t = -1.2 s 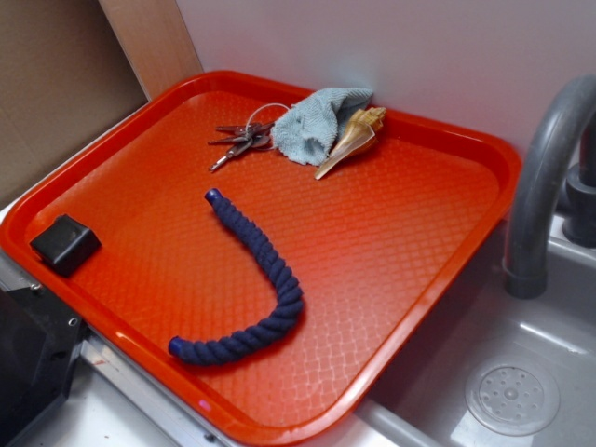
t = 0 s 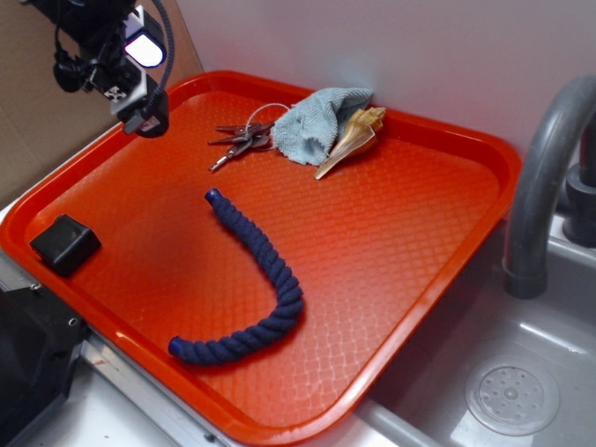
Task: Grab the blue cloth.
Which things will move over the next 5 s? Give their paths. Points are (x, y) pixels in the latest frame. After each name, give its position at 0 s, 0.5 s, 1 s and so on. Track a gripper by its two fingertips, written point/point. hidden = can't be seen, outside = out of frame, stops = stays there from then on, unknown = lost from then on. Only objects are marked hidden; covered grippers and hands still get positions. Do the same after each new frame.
tan spiral seashell: (355, 138) (355, 138) (355, 138) (381, 137) (390, 141) stops
robot's right gripper: (160, 52)/(167, 102) (160, 50)/(168, 101) (248, 92)/(258, 144) (314, 93)/(325, 144) (285, 92)/(297, 132) (264, 116)/(271, 135) (241, 111)/(243, 121) (214, 57)/(217, 71) (284, 91)/(290, 131) (301, 102)/(310, 145) (310, 99)/(320, 134)

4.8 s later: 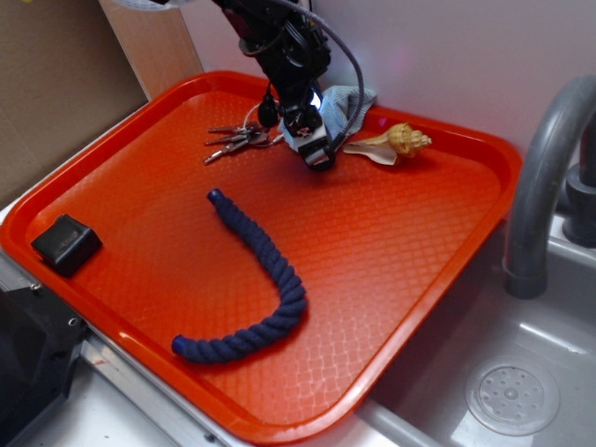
light blue cloth: (326, 116) (324, 115) (316, 115) (281, 142) (273, 156) (273, 156) (273, 156) (275, 151) (284, 130) (265, 118) (204, 62)
keys on wire ring: (248, 133) (248, 133) (239, 135) (220, 139) (222, 138) (222, 138) (222, 138) (222, 138) (222, 138) (217, 137) (209, 138)
robot's right gripper: (309, 100)/(319, 141) (307, 102)/(315, 123) (289, 128)/(292, 138) (253, 150)/(255, 157) (193, 61)/(194, 67) (235, 72)/(243, 93) (263, 90)/(293, 122) (280, 136)/(310, 164) (284, 114)/(304, 133) (279, 120)/(288, 130) (205, 72)/(214, 78)

